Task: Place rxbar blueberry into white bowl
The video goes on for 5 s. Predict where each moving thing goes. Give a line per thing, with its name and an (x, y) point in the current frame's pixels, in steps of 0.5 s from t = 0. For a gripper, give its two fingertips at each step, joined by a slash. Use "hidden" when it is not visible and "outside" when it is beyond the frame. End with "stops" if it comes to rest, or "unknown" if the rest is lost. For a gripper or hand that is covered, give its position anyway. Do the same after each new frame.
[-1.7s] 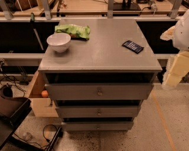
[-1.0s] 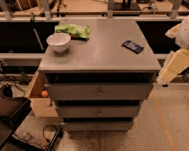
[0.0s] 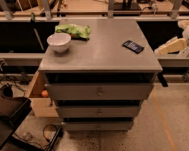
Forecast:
robot gripper: (156, 53)/(179, 23) (155, 52)/(178, 24) (147, 49)/(168, 26) (138, 47)/(156, 28) (132, 48)/(150, 30) (129, 51)/(146, 35) (128, 53)/(143, 40) (127, 51)/(141, 40) (128, 47)/(137, 40) (130, 46)/(136, 41) (130, 46)/(136, 41)

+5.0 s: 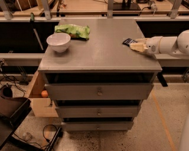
dark blue rxbar blueberry: (132, 44) (132, 44) (132, 44) (132, 44) (131, 40) (132, 28) (126, 23) (115, 22) (102, 24) (91, 26) (80, 27)
robot gripper: (130, 46)/(136, 41) (130, 46)/(136, 41) (130, 46)/(136, 41) (130, 46)/(136, 41) (129, 42)/(135, 36) (130, 31)/(136, 24) (123, 26)/(129, 19) (112, 25)/(118, 17) (100, 27)/(104, 18) (89, 29)/(92, 19) (79, 30)/(81, 20)

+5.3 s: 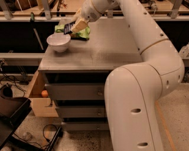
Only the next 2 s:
dark blue rxbar blueberry: (72, 27) (65, 32) (63, 36) (62, 35) hidden
robot gripper: (72, 30)/(73, 20) (66, 35)/(65, 25) (64, 38)/(63, 29) (64, 39)/(62, 29) (64, 43)/(62, 29)

